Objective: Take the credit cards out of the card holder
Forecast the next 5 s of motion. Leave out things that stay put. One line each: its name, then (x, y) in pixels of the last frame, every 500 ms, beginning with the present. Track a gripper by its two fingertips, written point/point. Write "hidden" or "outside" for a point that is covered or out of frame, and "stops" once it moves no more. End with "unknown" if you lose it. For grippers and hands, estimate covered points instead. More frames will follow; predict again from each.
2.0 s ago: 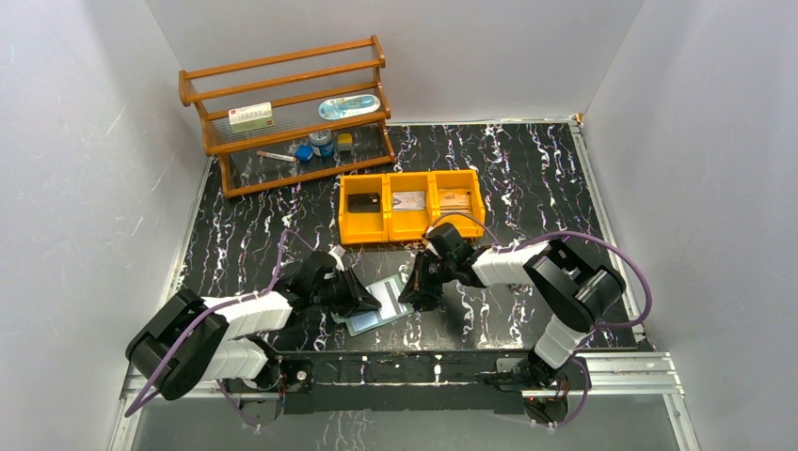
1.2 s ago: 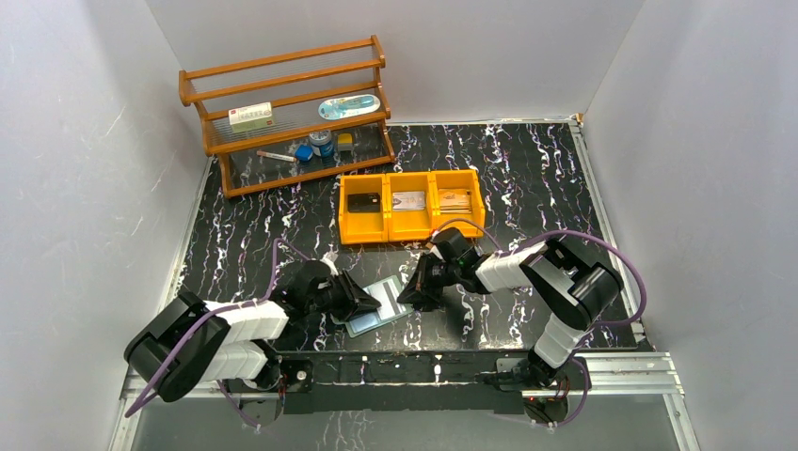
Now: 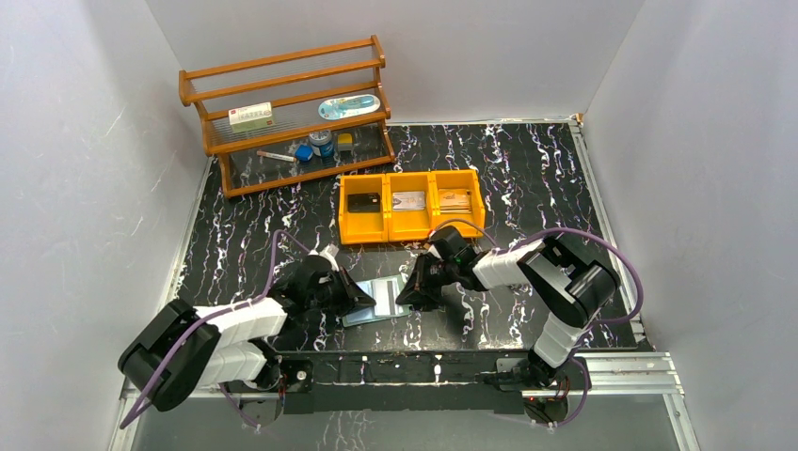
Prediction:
silver card with black stripe: (385, 298) (382, 297) (379, 299) (378, 299) (378, 299) (377, 299) (375, 300) (373, 301) (369, 303) stops
robot's left gripper: (375, 302)/(376, 301) (373, 302)/(374, 302) (368, 301)/(369, 300) (362, 304)/(363, 304) (362, 301)/(368, 298) (363, 303)/(371, 299) (363, 305)/(371, 299) (370, 305)/(372, 303) (363, 307)/(365, 305) stops
robot's right gripper: (397, 301)/(397, 301) (394, 302)/(394, 302) (395, 302)/(395, 302) (396, 301)/(396, 301) (389, 287)/(394, 289) (383, 297)/(389, 299) (385, 300)/(385, 300) (385, 301)/(385, 301) (386, 301)/(386, 301) (382, 294)/(384, 295) (379, 299)/(380, 300)

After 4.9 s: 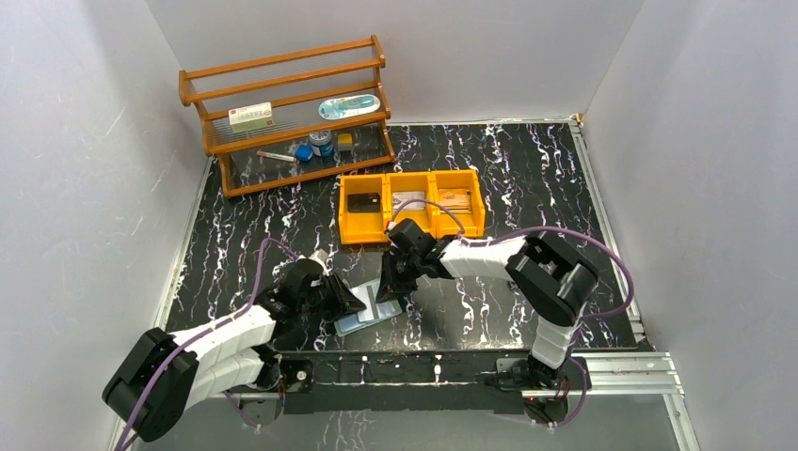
silver card with black stripe: (367, 304) (366, 304) (363, 304) (356, 302) (352, 296) (351, 283) (351, 269) (359, 260) (373, 255) stops
robot's left gripper: (361, 308)/(365, 306) (360, 307)/(361, 306) (357, 307)/(358, 306) (351, 304)/(352, 304) (349, 300)/(351, 300) (341, 297)/(342, 296) (345, 270)/(346, 269) (361, 259)/(362, 259) (375, 257)/(376, 257) stops
robot's right gripper: (378, 299)/(380, 299) (379, 299)/(380, 299) (380, 299)/(380, 299) (377, 298)/(380, 298) (363, 289)/(369, 289) (373, 292)/(379, 292) (378, 252)/(397, 255) (385, 245)/(399, 250) (380, 249)/(386, 252) stops

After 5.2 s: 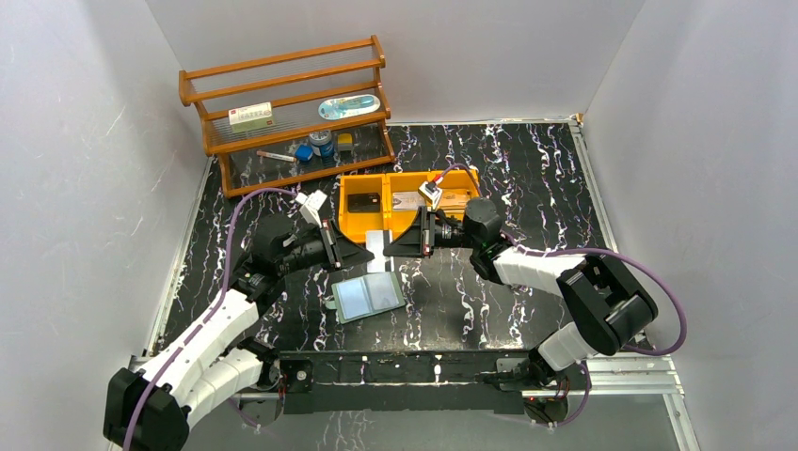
silver card with black stripe: (378, 250) (379, 252) (386, 236) (413, 206) (410, 194) hidden hidden hidden hidden hidden (408, 201)
robot's left gripper: (373, 255)/(374, 255) (356, 260)/(375, 253) (328, 254)/(355, 244) (313, 264)/(343, 251) (312, 267)/(342, 254) (312, 269)/(342, 256) (310, 271)/(340, 258) (310, 272)/(340, 259) (310, 272)/(340, 259) (310, 273)/(340, 259) (319, 284)/(349, 271)
robot's right gripper: (383, 251)/(383, 251) (384, 251)/(384, 251) (391, 235)/(391, 235) (419, 205)/(419, 205) (413, 194)/(413, 194) (406, 193)/(406, 193) (408, 197)/(408, 197) (409, 196)/(409, 196) (408, 203)/(411, 194) (406, 193)/(415, 180) (392, 225)/(411, 222)

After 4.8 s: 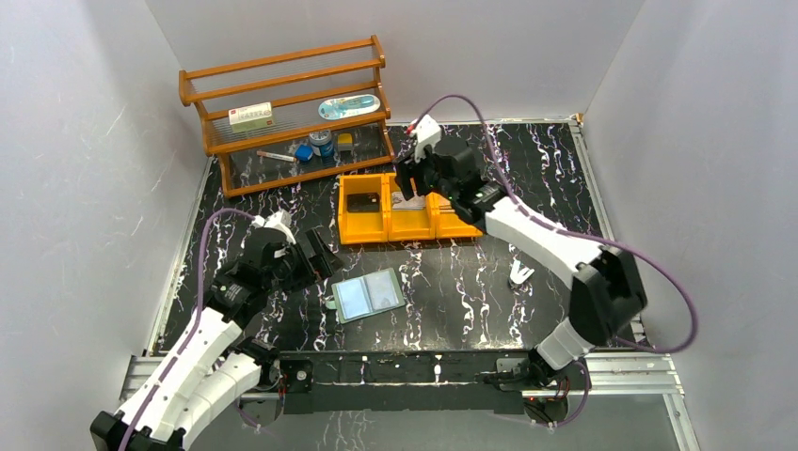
robot's left gripper: (313, 276)/(344, 262) (326, 288)/(354, 275) (334, 298)/(359, 287) (337, 301)/(362, 291) (340, 309)/(356, 303) (340, 309)/(356, 303) (340, 307)/(355, 302) (329, 299)/(344, 292) (328, 295)/(344, 287) (347, 291)/(362, 284) (346, 306)/(358, 300)
robot's right gripper: (396, 179)/(419, 166) (396, 268)/(413, 270) (384, 289)/(397, 291) (383, 290)/(394, 292) (385, 291)/(390, 292) (384, 288)/(386, 289) (370, 287)/(377, 288) (359, 291)/(367, 293) (362, 289)/(371, 290) (369, 281)/(376, 282) (367, 291)/(374, 293)

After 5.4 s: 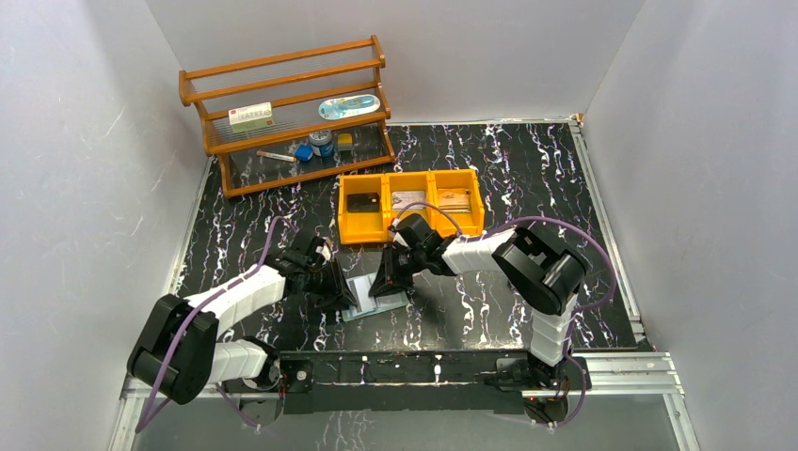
robot's left gripper: (348, 306)/(356, 303) (343, 303)/(351, 300) (355, 288)/(364, 284) (355, 298)/(361, 296) (354, 299)/(359, 297) (354, 299)/(360, 297) (353, 299)/(359, 297) (354, 287)/(368, 282) (360, 303)/(369, 301) stops

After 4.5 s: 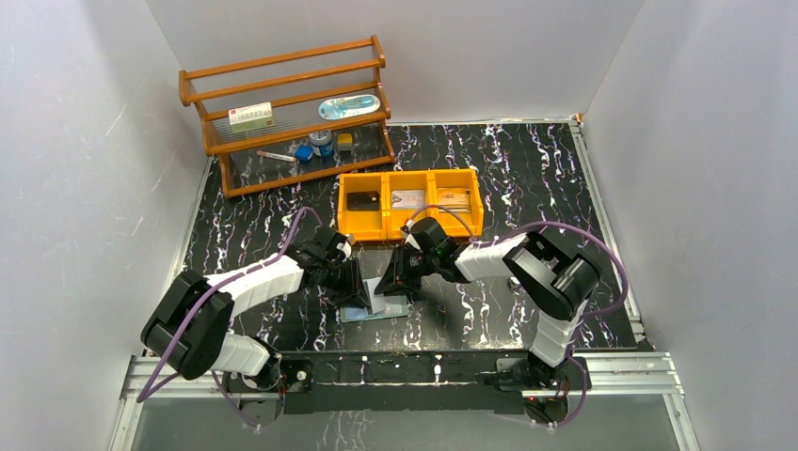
silver card with black stripe: (375, 295) (375, 295) (378, 295) (385, 287) (396, 270) (411, 229) (416, 199) hidden hidden hidden hidden
robot's left gripper: (363, 305)/(369, 304) (363, 305)/(368, 304) (359, 304)/(367, 302) (352, 300)/(365, 297) (345, 291)/(367, 286) (324, 280)/(357, 270) (314, 282)/(347, 270) stops
robot's right gripper: (376, 290)/(379, 292) (375, 296)/(376, 297) (379, 294)/(379, 294) (385, 285)/(385, 285) (396, 268)/(396, 268) (415, 228)/(415, 228) (416, 200)/(416, 200) (413, 191)/(413, 191) (412, 188)/(412, 188) (411, 194)/(411, 194) (411, 198)/(412, 193)

